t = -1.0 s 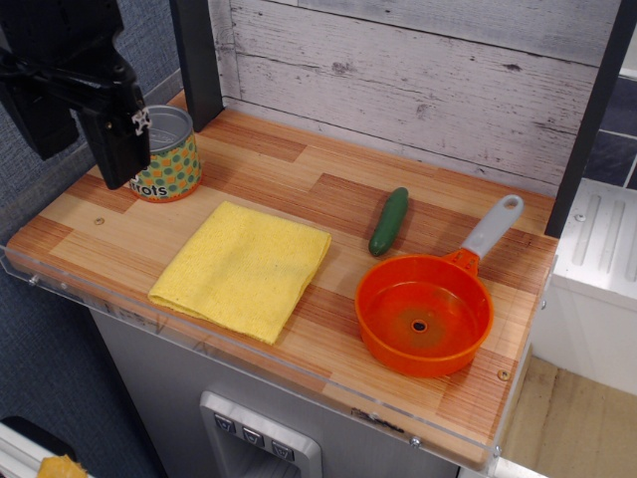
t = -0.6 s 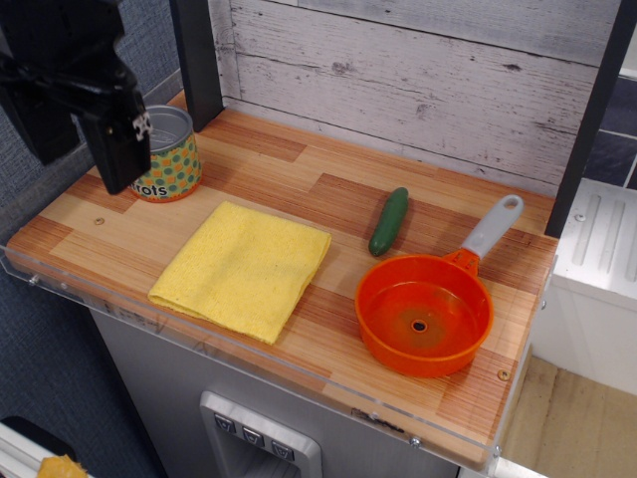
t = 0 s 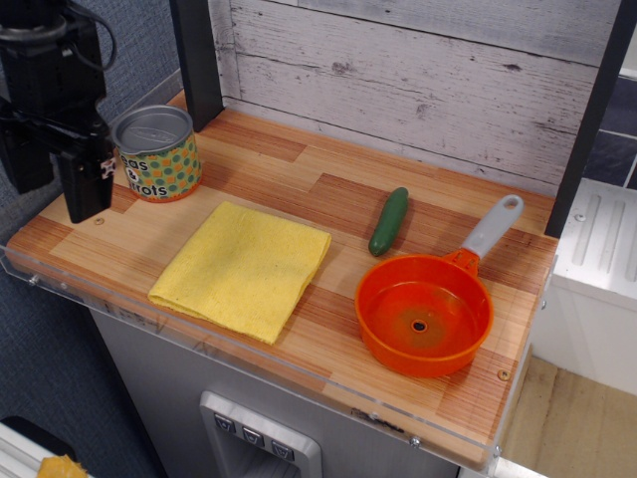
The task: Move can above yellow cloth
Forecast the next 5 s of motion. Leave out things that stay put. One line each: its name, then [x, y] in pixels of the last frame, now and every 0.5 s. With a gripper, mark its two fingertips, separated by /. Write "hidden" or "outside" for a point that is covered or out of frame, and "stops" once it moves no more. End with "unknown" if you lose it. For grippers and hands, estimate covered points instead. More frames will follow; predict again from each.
peas and carrots can: [159, 154] [159, 154] [159, 154] [170, 152] [199, 149] [234, 149] [270, 149] [316, 151] [343, 148] stops
black robot gripper: [90, 214]/[35, 184] [88, 203]/[53, 173] [87, 190]/[66, 158] [115, 182]/[99, 150] [147, 170]/[140, 138] [187, 170]/[180, 137] [227, 169]/[219, 136] [271, 168]/[265, 135] [299, 157]/[289, 125] [225, 127]/[197, 101] [162, 102]/[121, 79]

